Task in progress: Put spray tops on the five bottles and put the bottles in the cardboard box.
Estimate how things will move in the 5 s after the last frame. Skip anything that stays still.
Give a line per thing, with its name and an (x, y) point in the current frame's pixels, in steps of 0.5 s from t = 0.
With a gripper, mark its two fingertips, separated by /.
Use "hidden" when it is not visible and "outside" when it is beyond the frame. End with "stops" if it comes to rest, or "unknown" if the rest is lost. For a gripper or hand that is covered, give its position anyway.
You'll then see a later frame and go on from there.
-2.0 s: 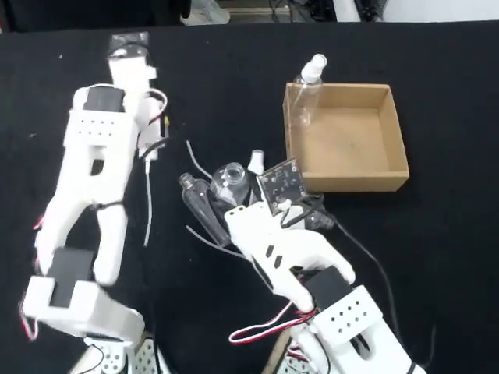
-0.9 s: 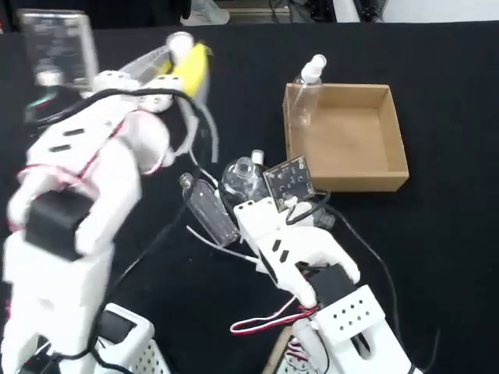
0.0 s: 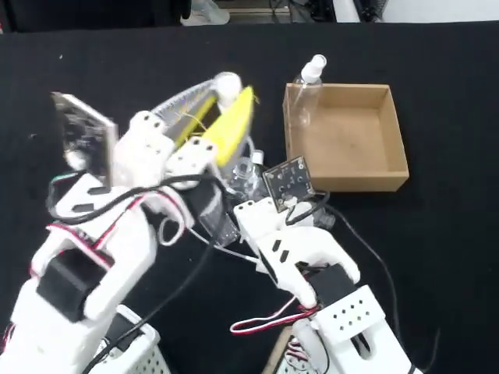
white spray top with tube: (236, 111) (242, 108) (246, 132) (253, 155) (254, 162) (253, 163) (253, 163) (253, 163) (275, 153) (310, 142) (362, 108)
clear plastic bottle: (241, 184) (242, 183) (250, 181) (251, 180) (251, 180) (251, 180) (251, 180) (251, 180) (271, 172) (302, 162) (349, 126)
left gripper: (217, 80)/(250, 87) (228, 69)/(258, 76) (232, 104)/(258, 108) (220, 111)/(264, 118) (220, 120)/(267, 135) (231, 117)/(276, 134) (203, 100)/(249, 111) (227, 114)/(271, 128) (190, 117)/(233, 126) (163, 128)/(204, 133) (171, 154)/(208, 159)
right gripper: (219, 185)/(259, 170) (220, 185)/(260, 170) (229, 182)/(266, 169) (231, 182)/(267, 169) (231, 182)/(267, 169) (231, 182)/(267, 169) (231, 182)/(267, 169) (231, 182)/(267, 169) (251, 168)/(290, 159) (282, 151)/(324, 148) (331, 113)/(371, 120)

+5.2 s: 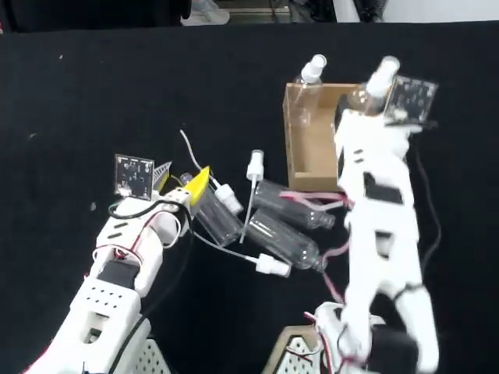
white spray top with tube: (373, 90) (362, 76) (354, 78) (349, 78) (347, 77) (347, 77) (347, 77) (348, 78) (349, 80) stops
clear plastic bottle: (361, 108) (352, 93) (346, 96) (342, 97) (340, 96) (340, 96) (340, 96) (341, 97) (343, 99) (345, 101) (346, 104)
right gripper: (343, 96)/(381, 104) (337, 86)/(369, 95) (331, 92)/(363, 98) (327, 94)/(359, 100) (325, 94)/(357, 100) (324, 95)/(357, 100) (323, 96)/(358, 101) (322, 97)/(359, 102) (322, 100)/(363, 105) (323, 103)/(366, 108) (325, 109)/(370, 114)

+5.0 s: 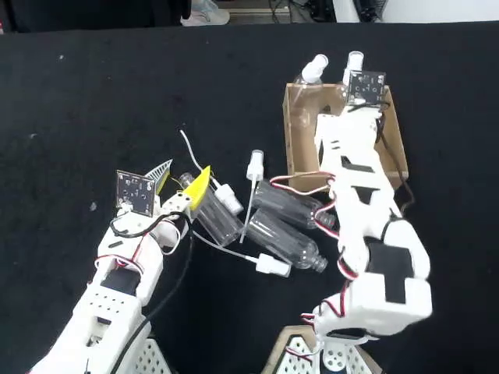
right gripper: (325, 109)/(370, 114) (345, 117)/(366, 120) (346, 116)/(365, 119) (347, 116)/(363, 118) (348, 115)/(362, 117) (350, 112)/(364, 115) (352, 111)/(365, 114) (355, 112)/(367, 116) (358, 113)/(369, 119) (352, 110)/(363, 116) (353, 115)/(364, 121)

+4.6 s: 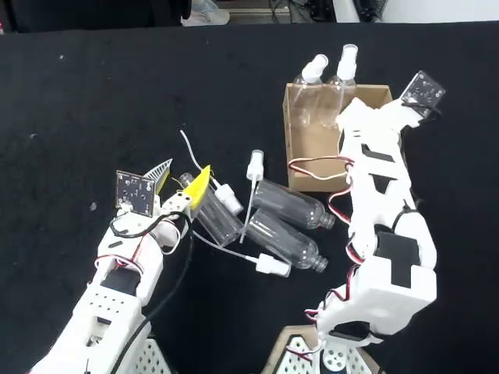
clear plastic bottle: (211, 210) (211, 210) (211, 210) (211, 210) (211, 210) (211, 210) (211, 210) (210, 211) (209, 212) (207, 216) (236, 189)
left gripper: (172, 160)/(210, 165) (172, 160)/(210, 165) (172, 160)/(210, 165) (172, 160)/(210, 165) (172, 159)/(209, 165) (144, 156)/(179, 154) (98, 153)/(131, 139) (87, 152)/(119, 136) stops
right gripper: (350, 109)/(361, 115) (354, 116)/(365, 122) (350, 113)/(361, 119) (347, 111)/(358, 117) (357, 108)/(368, 111) (324, 112)/(343, 108) (227, 168)/(255, 153) (192, 211)/(223, 188) (191, 220)/(221, 199) (192, 224)/(219, 204) (221, 192)/(249, 176)

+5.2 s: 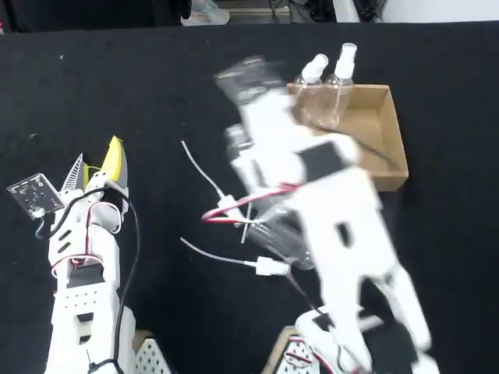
clear plastic bottle: (256, 168) (465, 221) hidden hidden hidden hidden hidden hidden hidden hidden hidden
left gripper: (83, 153)/(115, 136) (83, 153)/(115, 136) (97, 150)/(131, 138) (105, 149)/(141, 139) (105, 149)/(141, 139) (105, 149)/(141, 139) (105, 149)/(141, 139) (105, 149)/(141, 139) (108, 148)/(144, 139) (109, 146)/(146, 137) (102, 171)/(133, 165)
right gripper: (239, 168)/(270, 155) (450, 209)/(481, 222) (468, 216)/(492, 232) (479, 220)/(497, 238) outside outside outside outside outside outside outside

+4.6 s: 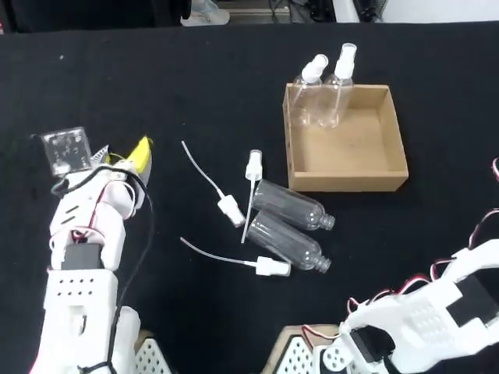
left gripper: (108, 145)/(146, 136) (101, 177)/(130, 172) (93, 210)/(114, 207) (87, 236)/(101, 235) (87, 236)/(101, 235) (95, 242)/(108, 242) (103, 248)/(116, 248) stops
right gripper: outside outside outside (377, 252)/(389, 256) (359, 259)/(372, 261) (348, 256)/(361, 256) (337, 252)/(350, 251) stops

